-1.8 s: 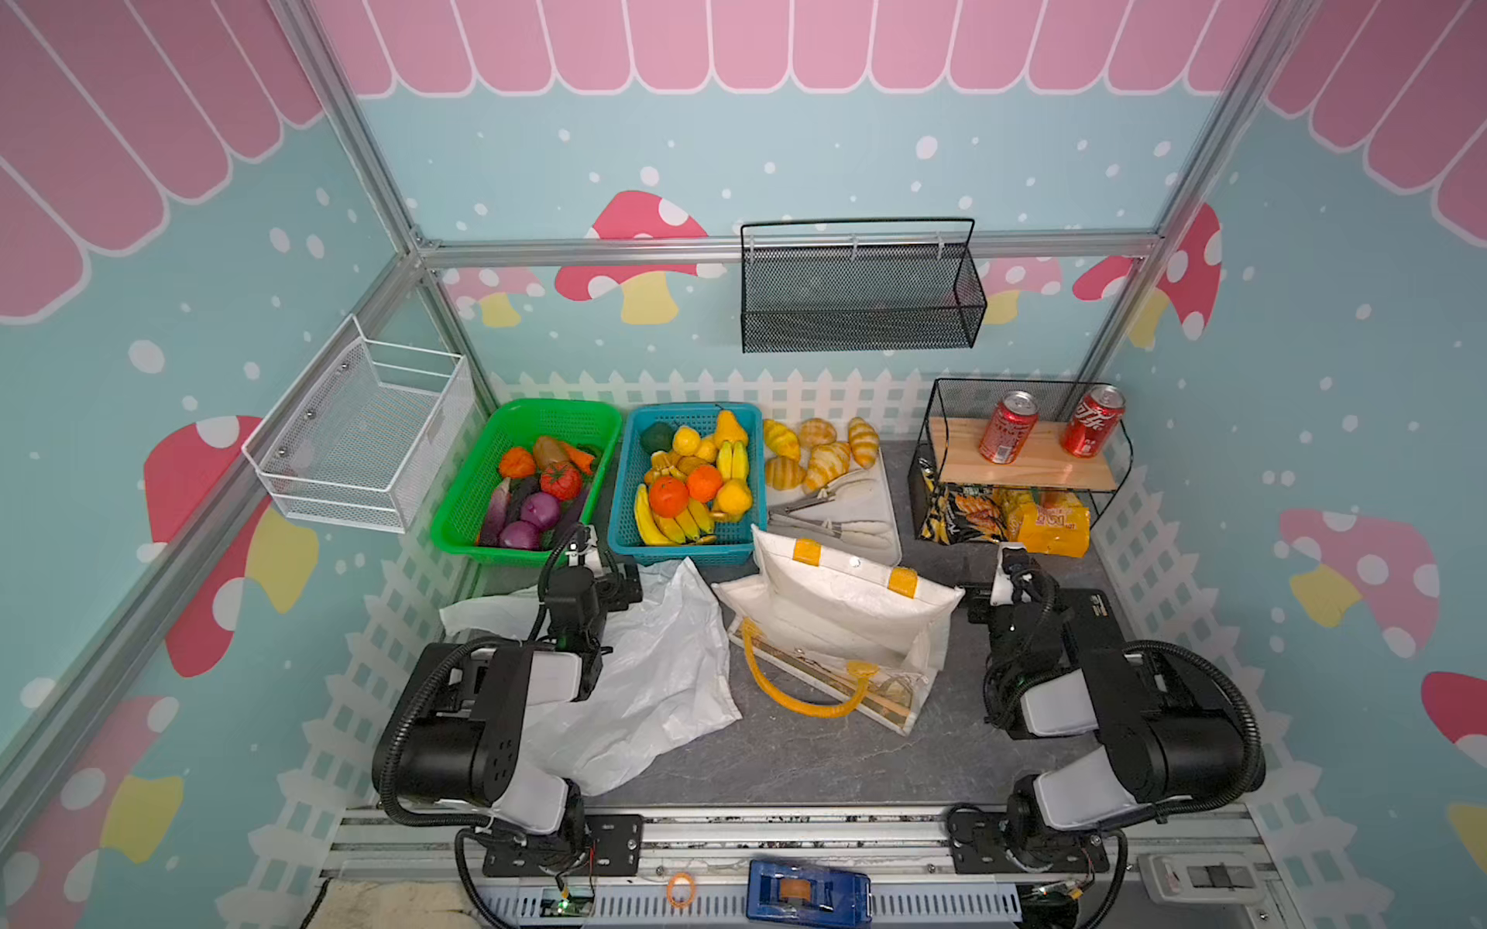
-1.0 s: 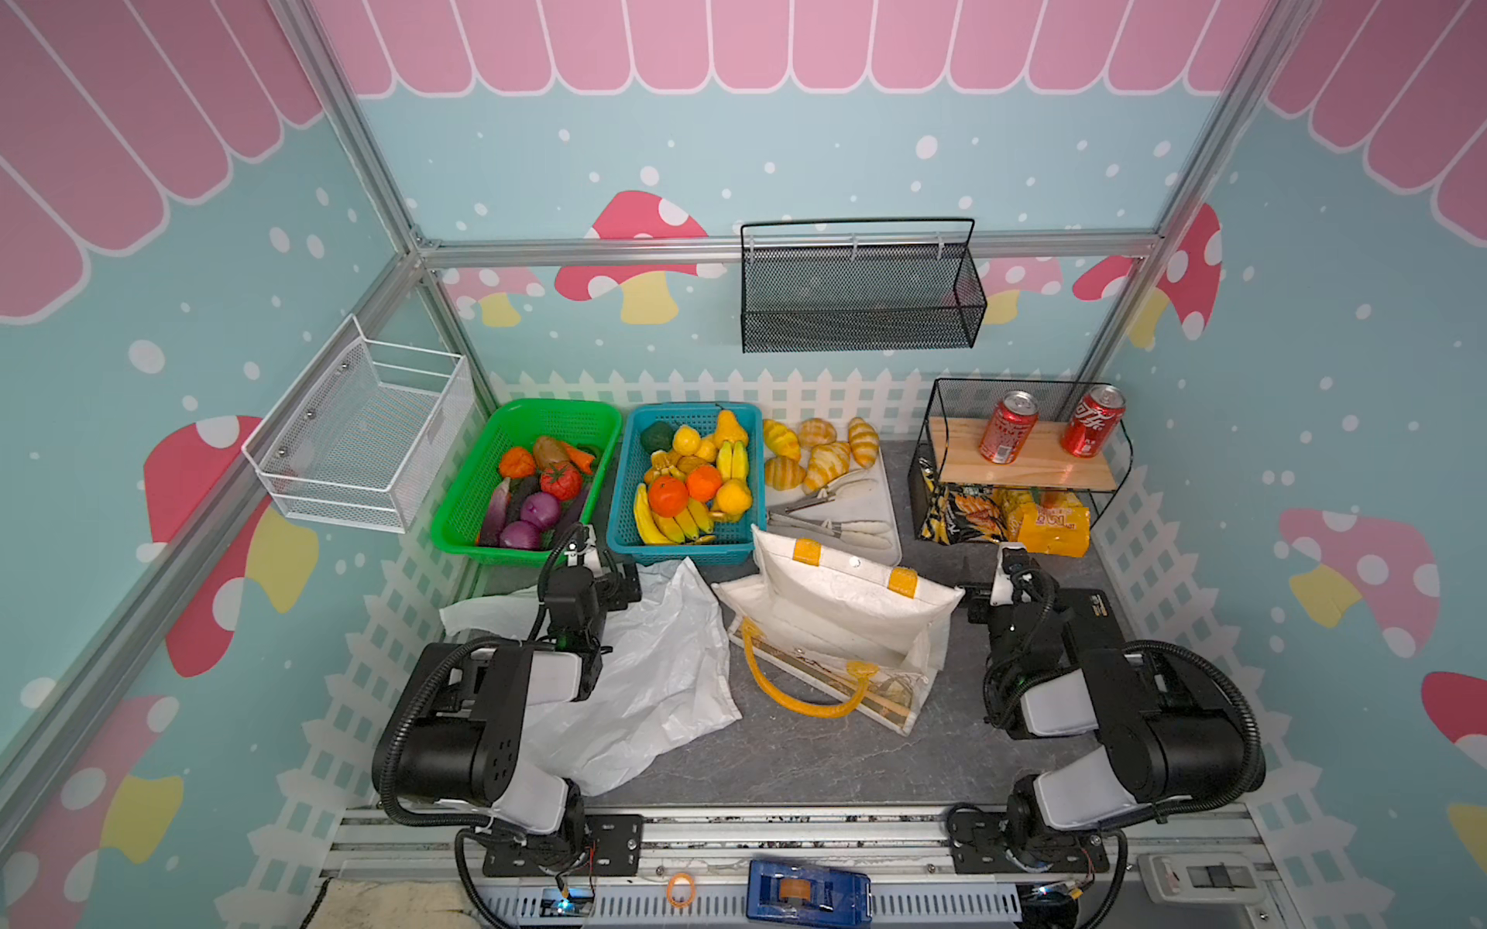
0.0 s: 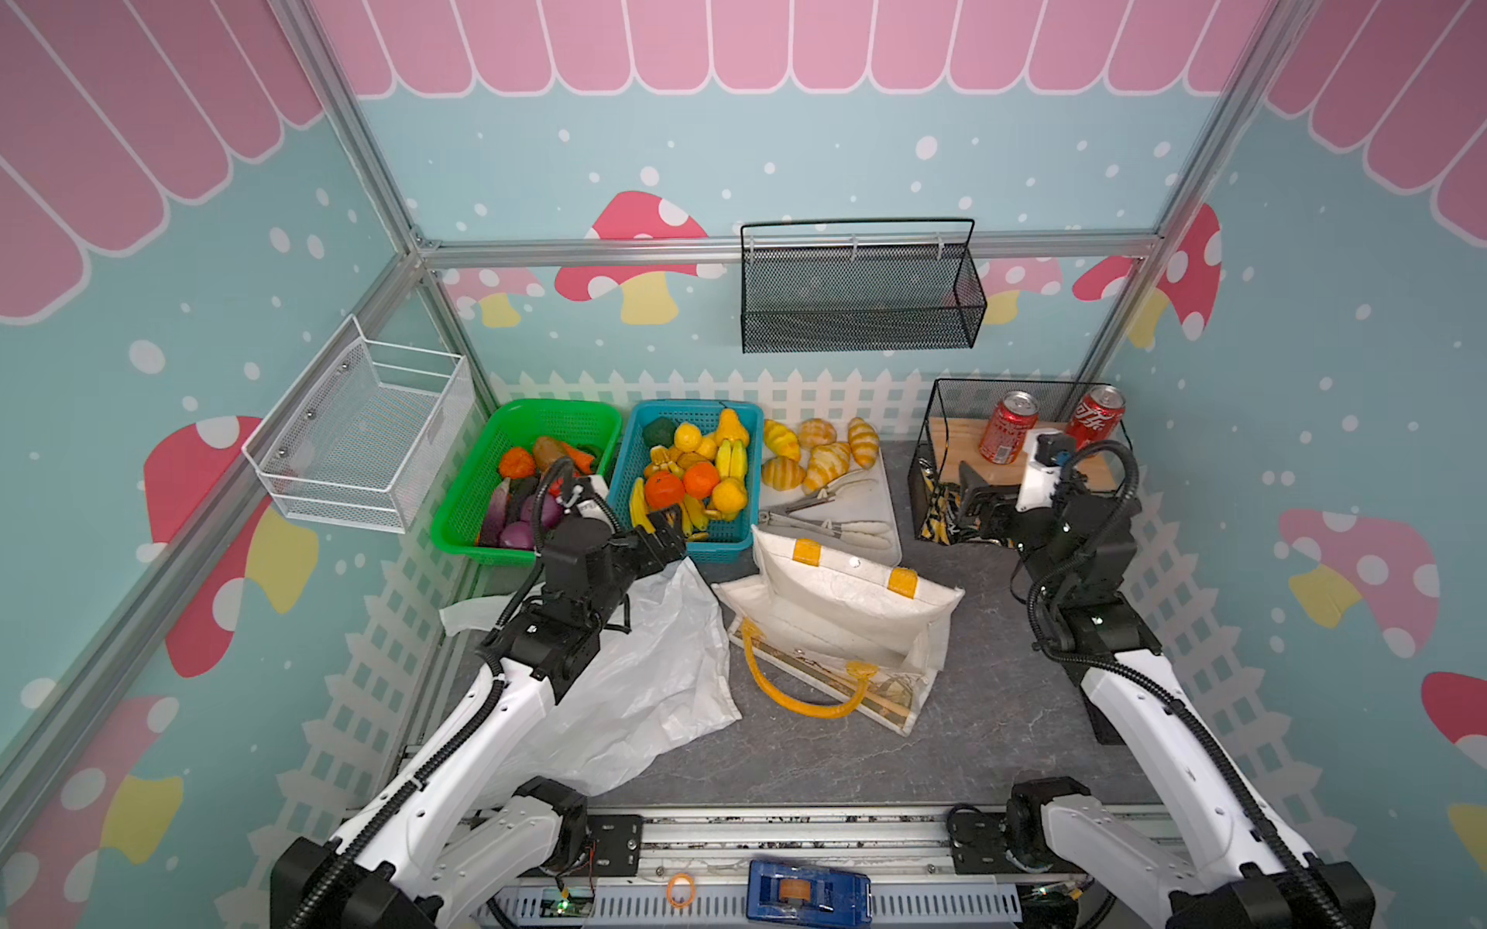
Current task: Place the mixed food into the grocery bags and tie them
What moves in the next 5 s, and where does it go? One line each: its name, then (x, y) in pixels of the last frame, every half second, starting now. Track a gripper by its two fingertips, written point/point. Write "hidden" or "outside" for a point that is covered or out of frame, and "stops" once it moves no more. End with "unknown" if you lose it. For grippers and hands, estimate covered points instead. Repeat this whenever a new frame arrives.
canvas tote bag with yellow handles: (839, 627) (839, 627) (840, 624) (847, 615) (862, 614) (880, 620) (873, 630) (824, 610) (819, 605) (815, 602) (814, 591)
robot's left gripper: (626, 528)/(678, 509) (657, 606)/(716, 598) (703, 657)/(752, 650) (767, 668)/(807, 664) (803, 643)/(836, 635) (830, 585)/(841, 583) (823, 568)/(823, 568) (785, 536)/(785, 536) (785, 538)/(785, 538) (749, 547)/(787, 552) (759, 552)/(760, 552)
robot's right gripper: (963, 464)/(1025, 464) (828, 557)/(863, 525) (836, 551)/(836, 550) (851, 531)/(852, 531) (861, 530)/(861, 530) (881, 546)/(882, 546) (885, 574)/(885, 574) (878, 570)/(878, 570) (872, 557)/(890, 554) (875, 553)/(875, 553) (895, 544)/(895, 544)

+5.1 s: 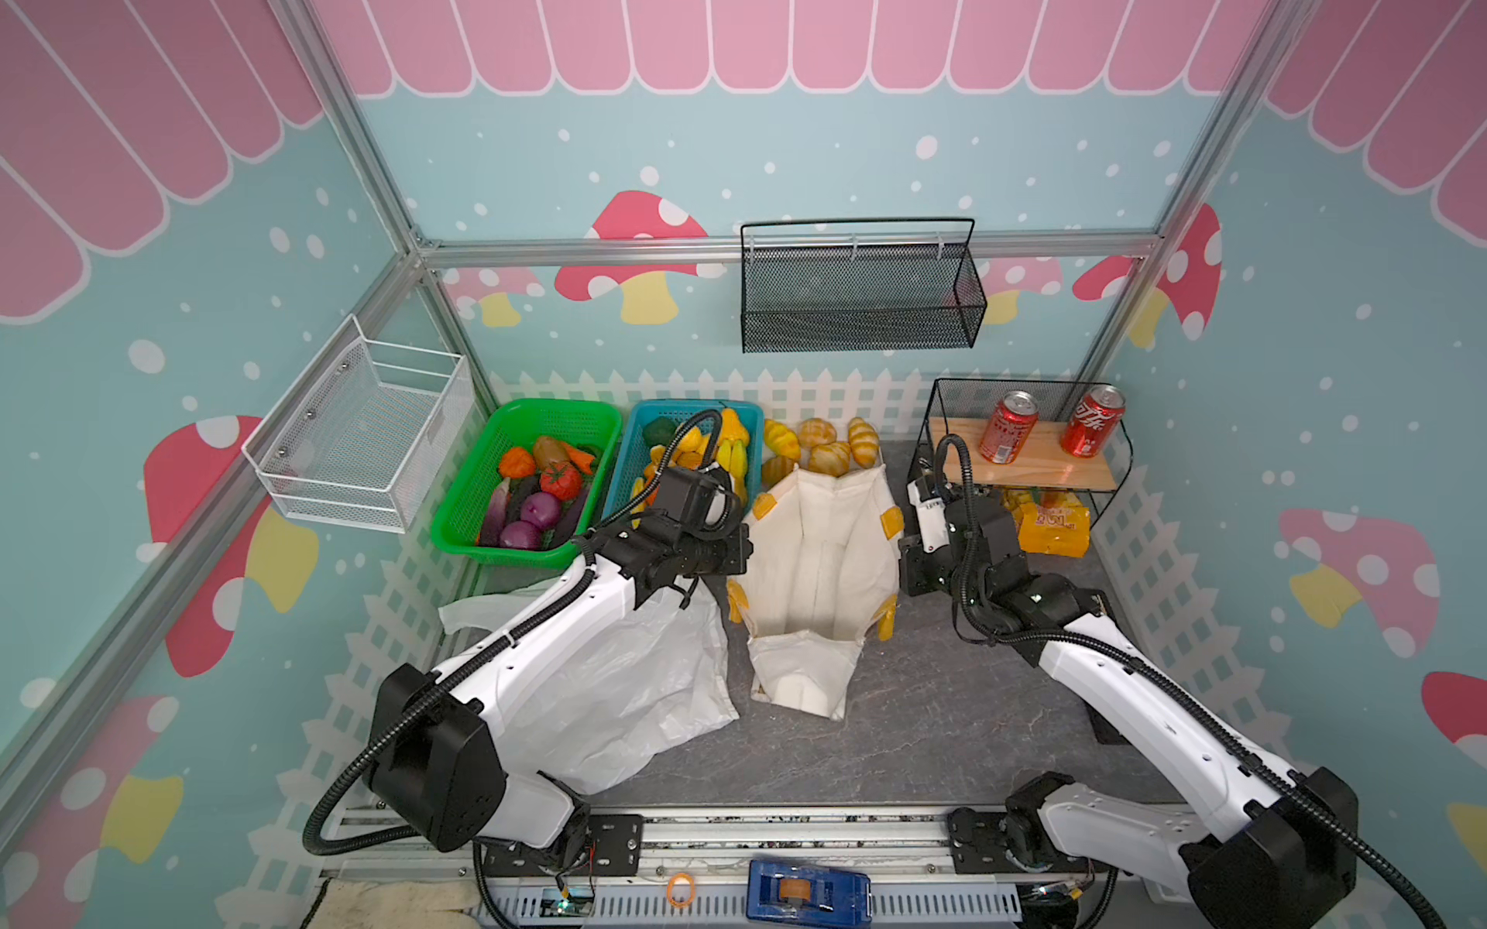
canvas tote bag with yellow handles: (813, 585) (797, 588) (801, 588) (803, 588) (804, 588) (805, 588) (807, 590) (808, 601) (819, 625) stops
light red soda can: (1006, 427) (1006, 427) (1006, 427) (1006, 427) (1004, 427) (994, 440) (965, 470) (863, 557) (830, 591) (818, 599) (813, 594)
robot's left gripper: (750, 549)/(750, 549) (748, 551)/(748, 551) (753, 552)/(754, 552) (754, 549)/(755, 548) (754, 549)/(755, 548) (755, 549)/(756, 548) (767, 555)/(768, 554) (770, 562)/(771, 561) (803, 594)/(803, 593) (791, 596)/(792, 595) (787, 593)/(787, 593)
robot's right gripper: (902, 543)/(903, 543) (927, 467)/(981, 461) (985, 440)/(1045, 447) (1002, 411)/(1061, 422) (999, 404)/(1040, 412) (1002, 410)/(1039, 417) (924, 444)/(960, 436) (805, 549)/(832, 536) (834, 562)/(865, 550) (797, 589)/(824, 572) (799, 570)/(828, 559)

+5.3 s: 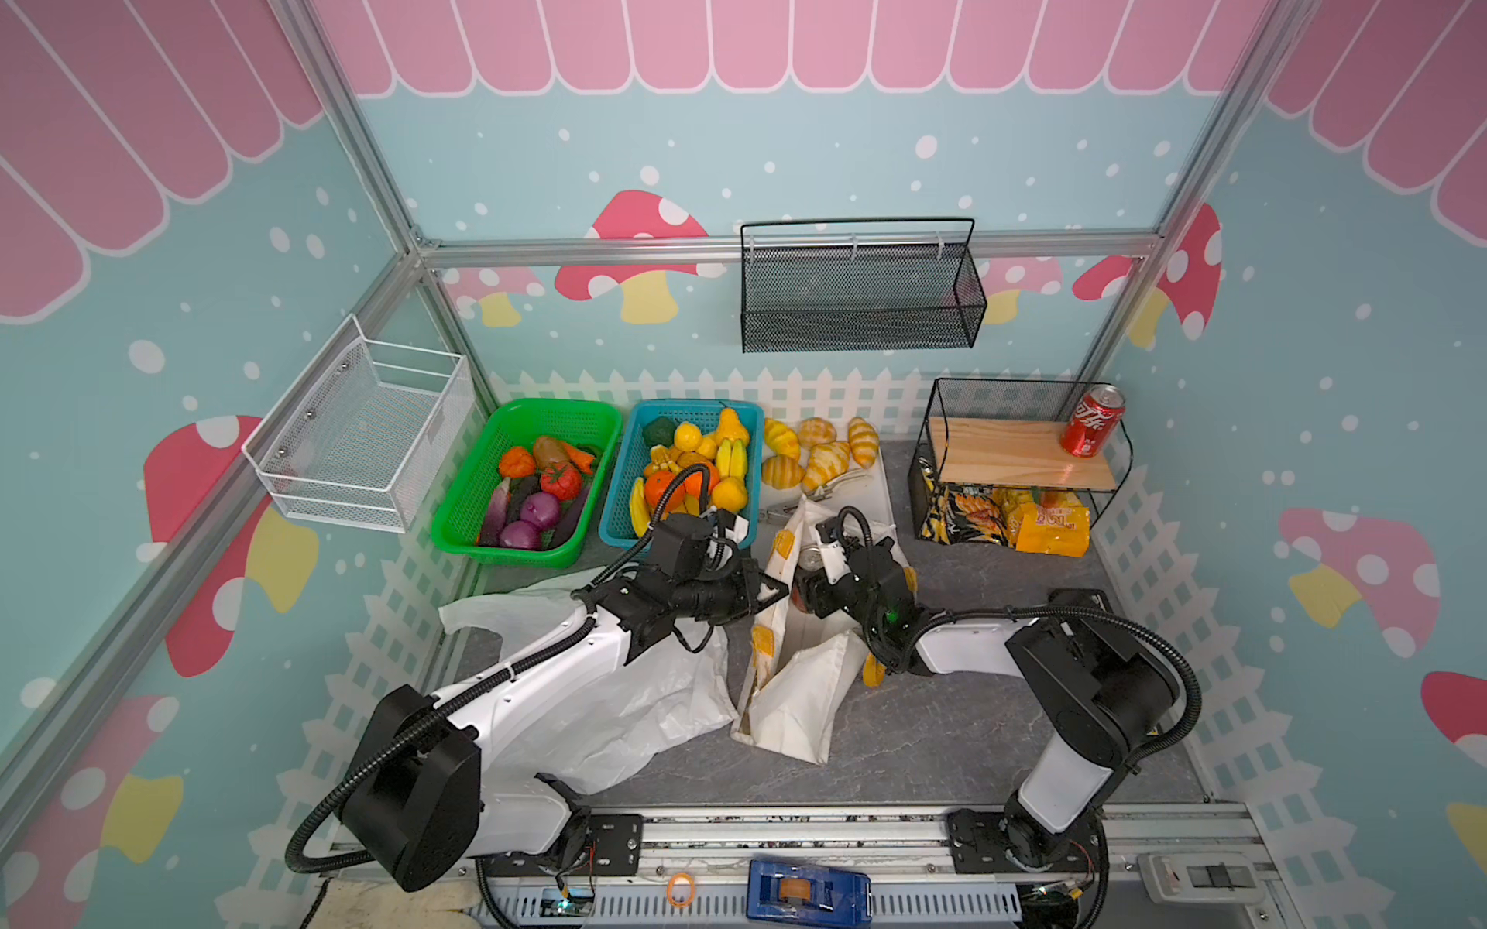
red cola can: (1092, 420) (1092, 420) (1092, 420) (1092, 420) hidden hidden hidden hidden hidden hidden (1026, 459)
robot's right gripper: (793, 564)/(822, 553) (789, 564)/(831, 546) (795, 528)/(841, 505) (948, 432)/(1010, 431) (1042, 410)/(1093, 431) (1067, 403)/(1112, 427) (1083, 399)/(1127, 423) (1085, 391)/(1129, 411) (1085, 389)/(1122, 405) (1067, 414)/(1104, 431) (1042, 435)/(1079, 451)

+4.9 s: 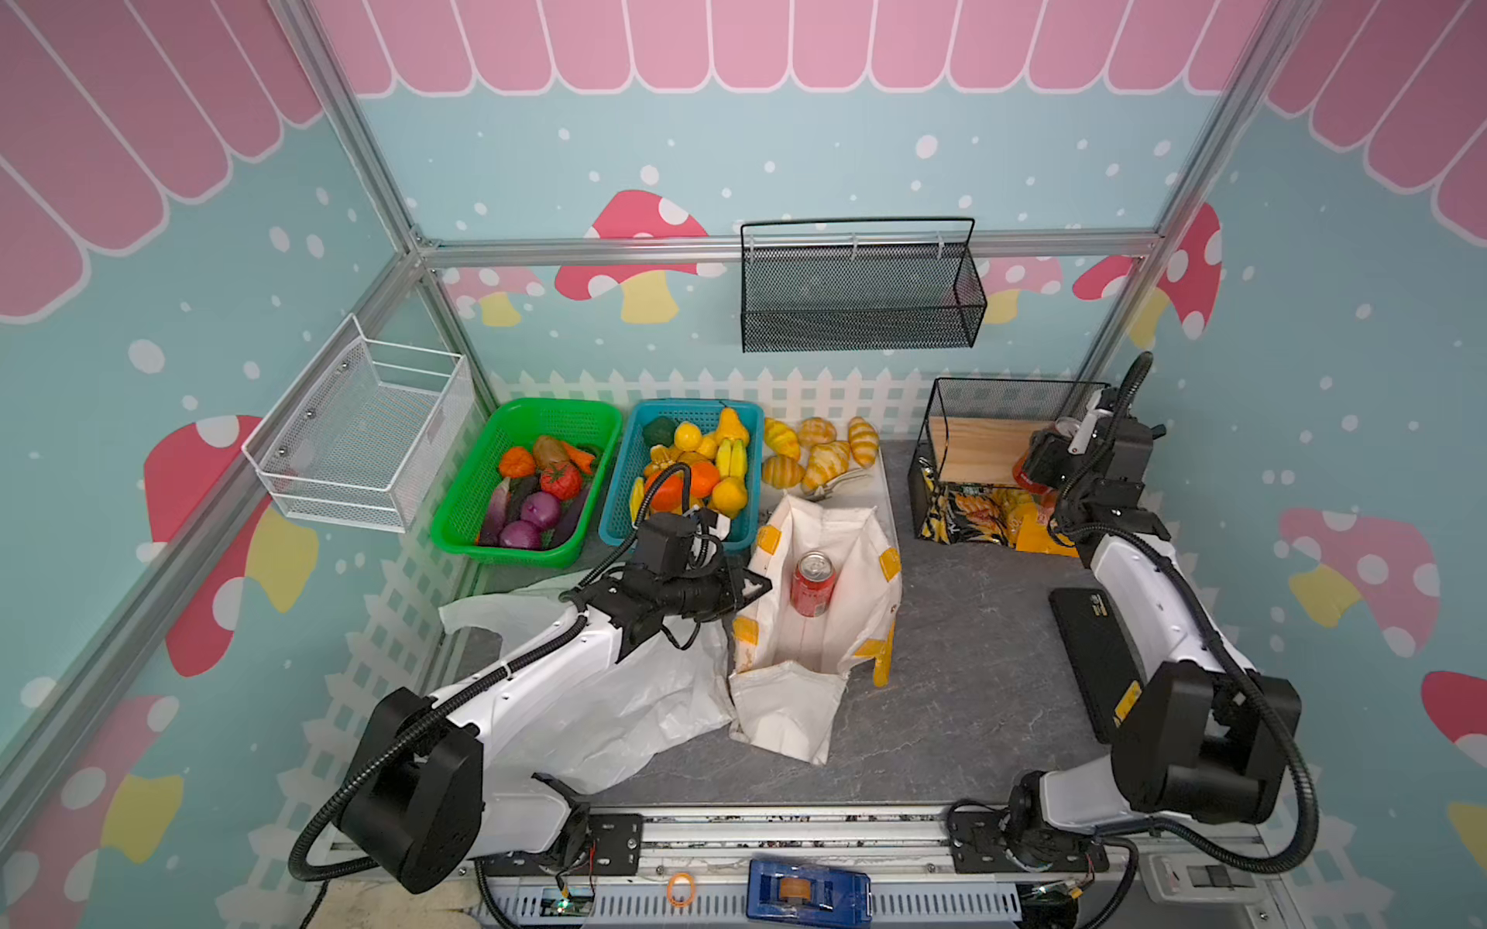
red cola can: (1046, 458) (946, 464) (822, 590) (805, 623) stops
robot's right gripper: (1046, 433)/(1083, 451) (934, 450)/(967, 448) (806, 588)/(825, 563) (785, 633)/(799, 607) (778, 637)/(795, 611) (777, 617)/(799, 593) (779, 616)/(802, 592) (777, 613)/(810, 580) (779, 556)/(819, 525) (864, 561)/(907, 554) (876, 582)/(881, 582)

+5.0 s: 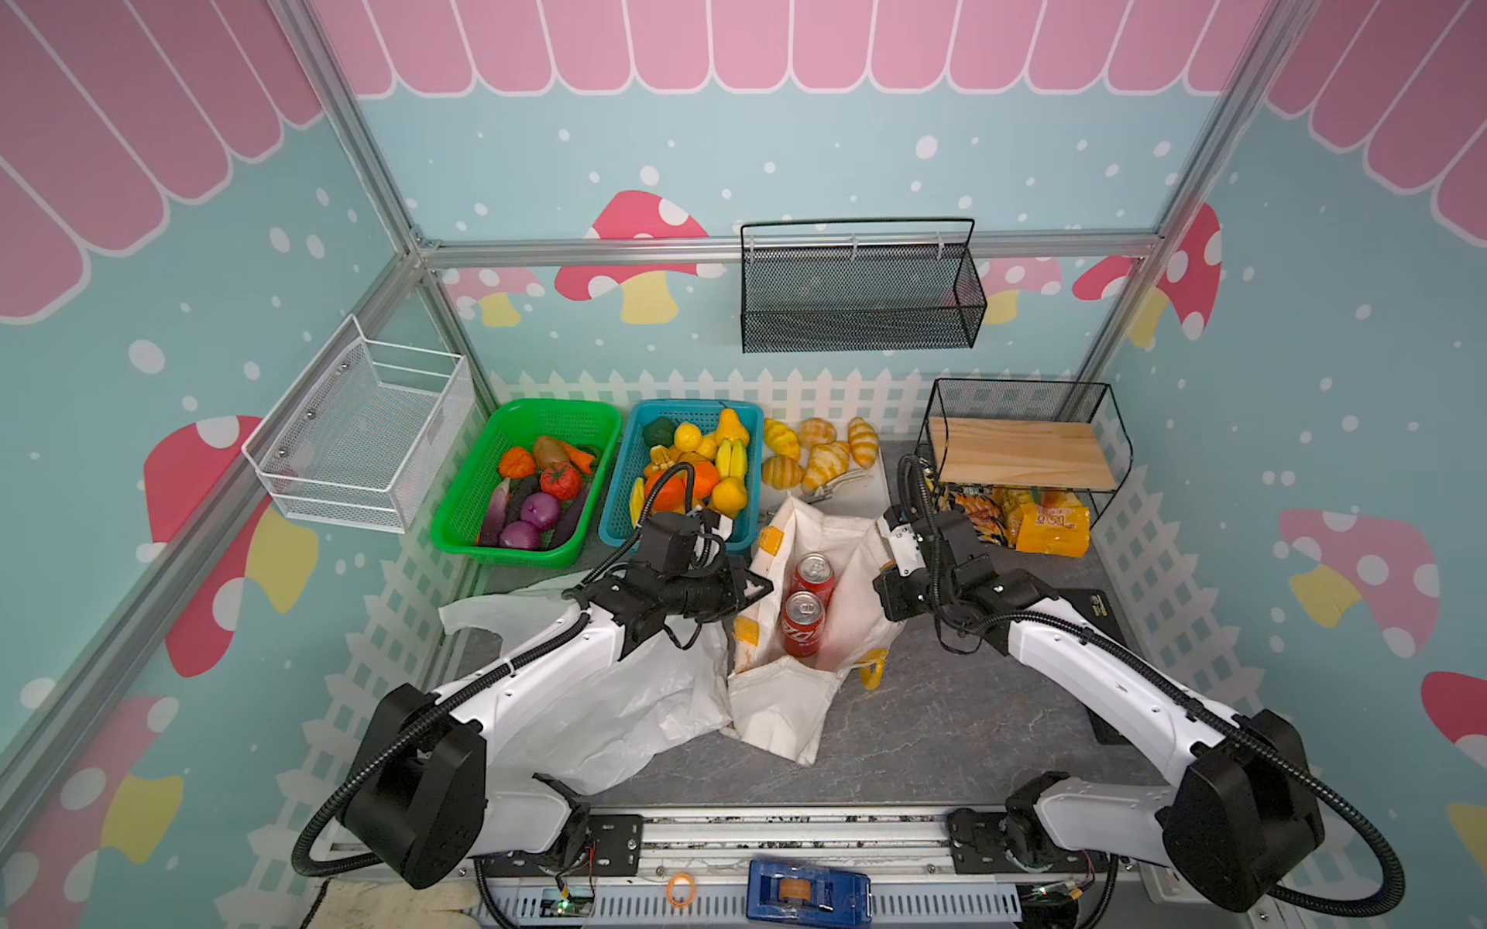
canvas tote bag with yellow handles: (811, 627) (868, 629) (932, 624) (966, 622) stops
white plastic bag: (599, 676) (599, 676) (599, 676) (599, 676) (599, 676) (599, 676) (599, 676) (599, 676) (623, 674) (646, 673) (669, 671)
light red soda can: (811, 585) (853, 587) (911, 584) (943, 578) (943, 578) hidden hidden hidden hidden hidden hidden
red cola can: (802, 625) (847, 627) (909, 624) (942, 620) stops
robot's left gripper: (770, 589)/(771, 588) (824, 599)/(825, 599) (898, 599)/(898, 599) (925, 598)/(932, 597) (886, 591)/(921, 590) (684, 551)/(725, 538) (508, 644)/(551, 599) (504, 688)/(541, 645) (579, 643)/(579, 642) (583, 638)/(616, 613) (582, 676)/(621, 638)
robot's right gripper: (876, 582)/(881, 582) (923, 574)/(929, 574) (996, 569)/(1001, 569) (1029, 566)/(1035, 567) (1015, 523)/(1071, 532) (920, 460)/(979, 449) (814, 522)/(857, 495) (812, 549)/(851, 519) stops

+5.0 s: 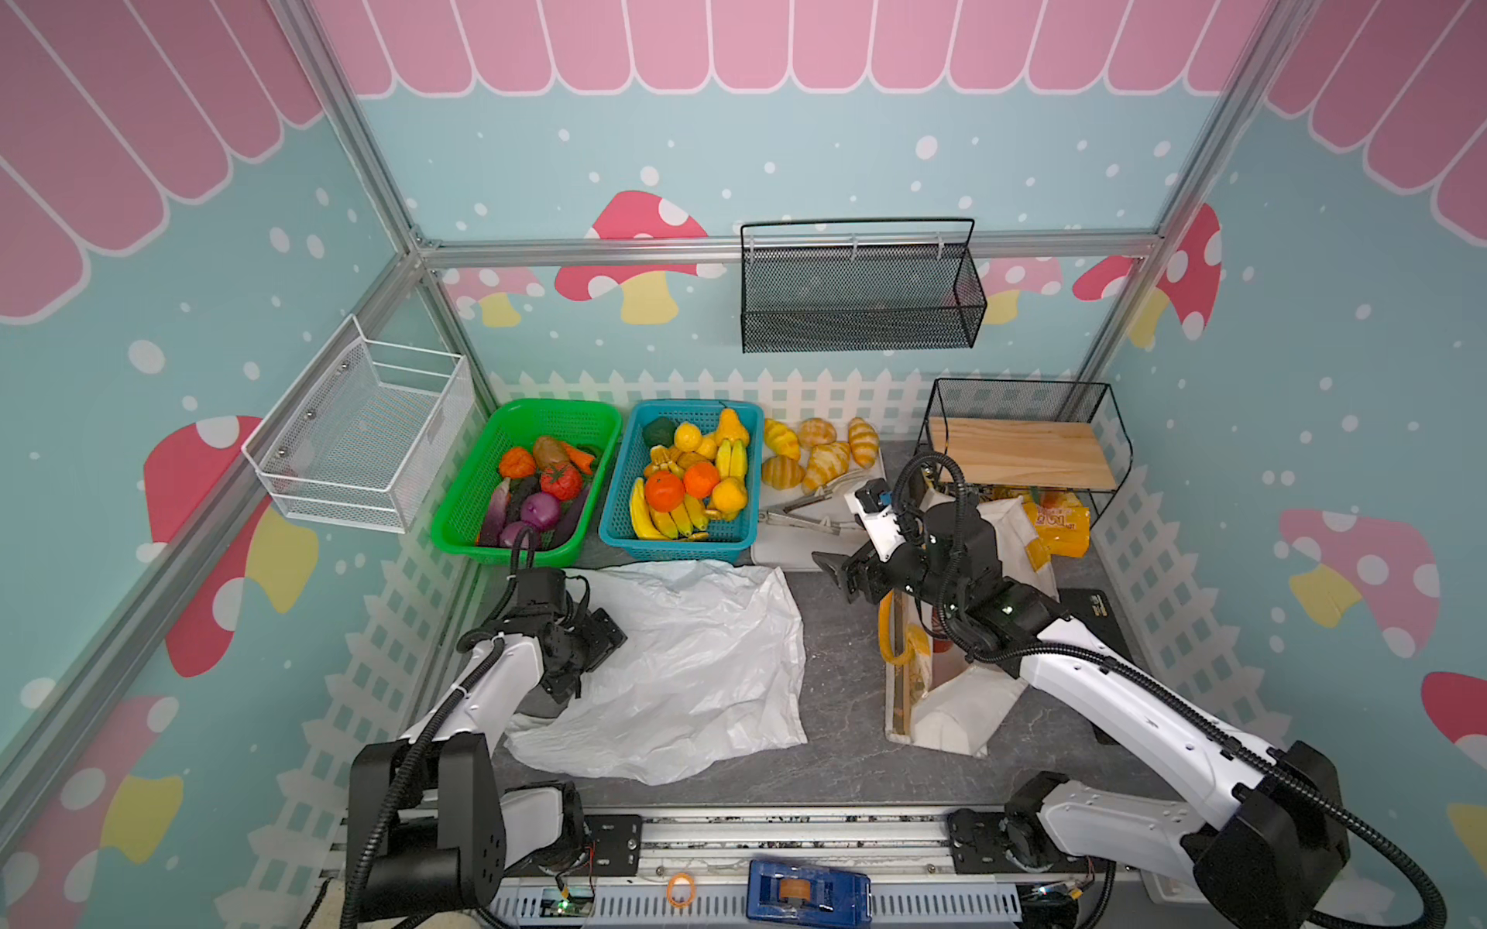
white plastic bag: (669, 671) (721, 669) (758, 664) (775, 636) (774, 582) (760, 557) (770, 550) (781, 541) (788, 537) (788, 539) (791, 515)
robot's left gripper: (582, 676)/(621, 638) (635, 669)/(657, 649) (695, 655)/(695, 655) (802, 538)/(802, 538) (806, 505)/(806, 505) (798, 487)/(798, 487) (750, 484)/(776, 476) (674, 577)/(704, 570) (682, 609)/(710, 590) (756, 570)/(774, 559) (782, 524)/(782, 524)
robot's right gripper: (814, 550)/(854, 523) (815, 556)/(855, 529) (819, 550)/(860, 523) (829, 486)/(874, 466) (831, 527)/(867, 500) (794, 548)/(808, 532) (835, 525)/(836, 525) (843, 512)/(844, 512) (844, 507)/(845, 507) (843, 510)/(843, 510) (864, 491)/(886, 481)

